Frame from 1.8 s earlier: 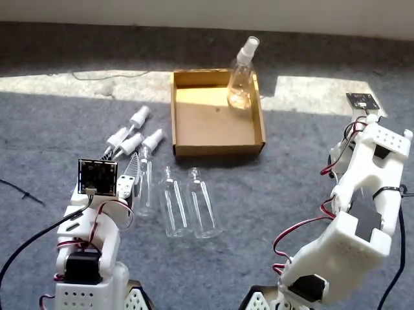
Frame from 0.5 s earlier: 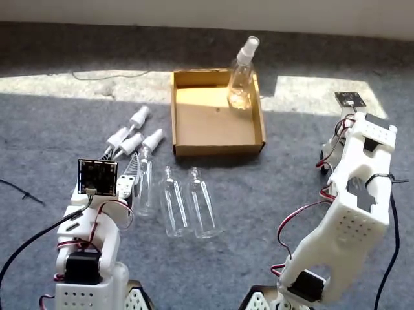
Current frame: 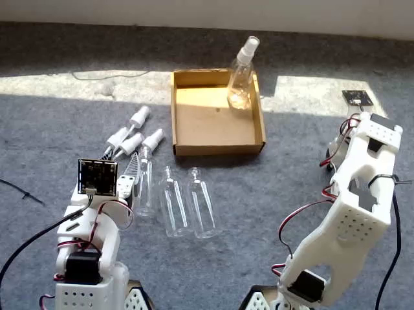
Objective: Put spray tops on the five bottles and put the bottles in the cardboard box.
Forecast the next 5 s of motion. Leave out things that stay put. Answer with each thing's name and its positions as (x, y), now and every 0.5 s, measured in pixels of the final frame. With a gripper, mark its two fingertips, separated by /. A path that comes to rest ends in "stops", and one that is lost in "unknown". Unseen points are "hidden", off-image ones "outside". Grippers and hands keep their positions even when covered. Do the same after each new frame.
clear plastic bottle: (357, 185) (359, 178) (369, 163) (358, 175) (336, 197) hidden hidden hidden hidden hidden hidden
white spray top with tube: (142, 152) (142, 152) (142, 152) (142, 152) (142, 152) (142, 152) (142, 152) (142, 152) (142, 152) hidden (131, 126)
left gripper: (111, 150)/(136, 152) (111, 150)/(136, 152) (111, 150)/(136, 152) (111, 150)/(136, 152) (105, 158)/(131, 156) (84, 144)/(110, 144) (92, 127)/(114, 134) (113, 131)/(135, 140) (135, 135)/(156, 147) (146, 137)/(157, 146) (134, 111)/(145, 119)
right gripper: (344, 178)/(369, 181) (346, 169)/(371, 172) (356, 149)/(382, 153) (343, 158)/(370, 161) (311, 172)/(341, 173) (284, 171)/(314, 169) (255, 167)/(284, 162) (251, 169)/(278, 163) (246, 171)/(273, 164) stops

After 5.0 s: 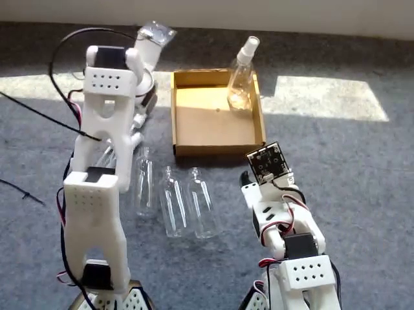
clear plastic bottle: hidden (241, 169) (227, 183) stops
white spray top with tube: (131, 126) (97, 107) (173, 98) (232, 92) (217, 107) (223, 116) (230, 117) (231, 113) (231, 116) (230, 120) (229, 129)
left gripper: (134, 111)/(145, 119) (96, 82)/(115, 87) (163, 79)/(194, 87) (224, 70)/(254, 81) (208, 85)/(237, 97) (216, 96)/(244, 108) (224, 96)/(251, 109) (224, 92)/(252, 105) (224, 99)/(250, 110) (224, 105)/(248, 115) (218, 109)/(243, 119)
right gripper: (245, 172)/(272, 164) (224, 143)/(248, 134) (208, 156)/(230, 146) stops

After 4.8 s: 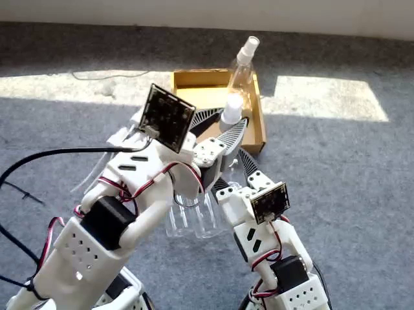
clear plastic bottle: (227, 183) (227, 183) (227, 183) (227, 183) (244, 179) (265, 159) (239, 140) (238, 157) (243, 152) (247, 140) (241, 122)
white spray top with tube: (230, 123) (228, 139) (226, 156) (225, 160) (243, 153) (269, 131) (245, 103) (244, 117) (248, 115) (250, 107) (243, 91)
left gripper: (224, 109)/(247, 118) (210, 110)/(237, 121) (196, 110)/(228, 125) (195, 121)/(224, 136) (190, 109)/(222, 125) (168, 129)/(200, 145) (194, 165)/(232, 190) (202, 167)/(241, 190) (201, 169)/(240, 193) (201, 173)/(239, 199) (201, 175)/(237, 204)
right gripper: (208, 156)/(230, 146) (208, 156)/(230, 146) (208, 156)/(230, 146) (208, 156)/(231, 146) (226, 150)/(251, 141) (251, 128)/(279, 124) (226, 106)/(254, 103) (224, 121)/(253, 118) (228, 116)/(257, 112) (233, 103)/(260, 98) (228, 89)/(253, 85)

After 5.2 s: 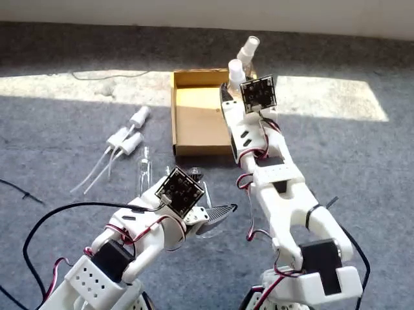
clear plastic bottle: (237, 113) (245, 102) (244, 102) (243, 102) (241, 101) (240, 101) (239, 101) (240, 100) (241, 100) (243, 103) (243, 103)
white spray top with tube: (237, 82) (252, 75) (251, 75) (249, 76) (247, 76) (244, 77) (243, 77) (246, 77) (247, 77) (249, 82) (249, 82)
right gripper: (224, 83)/(248, 79) (236, 71)/(260, 70) (235, 73)/(259, 71) (234, 73)/(258, 71) (232, 73)/(256, 72) (231, 74)/(254, 72) (230, 75)/(254, 73) (232, 74)/(259, 73) (232, 74)/(262, 73) (234, 72)/(270, 73) (235, 60)/(277, 62)

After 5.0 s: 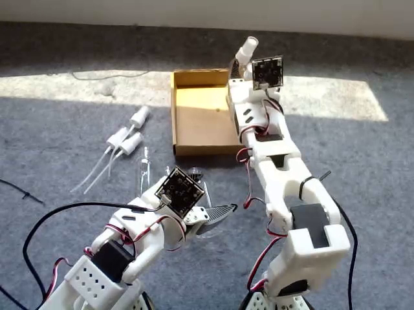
clear plastic bottle: (202, 205) (202, 205) (202, 205) (202, 205) (202, 205) (203, 211) (204, 212) (211, 213) (219, 225) stops
left gripper: (201, 175)/(237, 206) (198, 172)/(233, 202) (108, 167)/(137, 181) (18, 162)/(41, 160) outside outside outside outside outside outside outside
right gripper: (235, 60)/(277, 62) (241, 62)/(289, 65) (217, 124)/(256, 121) (194, 185)/(223, 177) (188, 196)/(215, 187) (189, 202)/(215, 195) (190, 200)/(215, 195) (193, 201)/(219, 194) (196, 211)/(223, 203) (196, 207)/(227, 202) (198, 208)/(230, 203)

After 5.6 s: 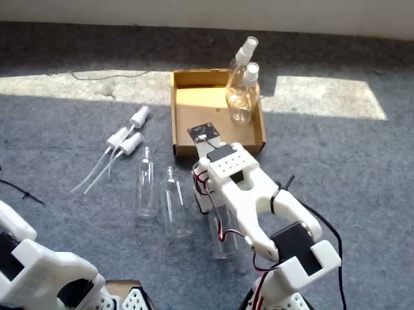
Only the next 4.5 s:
clear plastic bottle: (221, 225) (228, 228) (234, 232) hidden hidden hidden hidden hidden hidden (200, 196)
white spray top with tube: (131, 129) (131, 129) (131, 129) (131, 129) (131, 129) hidden hidden (96, 61) (138, 78) (180, 95)
left gripper: outside (7, 166)/(27, 163) (50, 145)/(90, 151) (106, 124)/(143, 135) (124, 112)/(158, 123) (125, 102)/(146, 111) (111, 78)/(125, 84) (95, 42)/(115, 47) (138, 51)/(159, 57) (181, 60)/(203, 68)
right gripper: (204, 213)/(231, 206) (208, 215)/(234, 207) (219, 215)/(246, 206) (229, 209)/(256, 199) (229, 203)/(256, 193) (229, 201)/(256, 192) (229, 200)/(255, 190) (223, 194)/(249, 185) (202, 188)/(226, 175) (181, 181)/(202, 165)

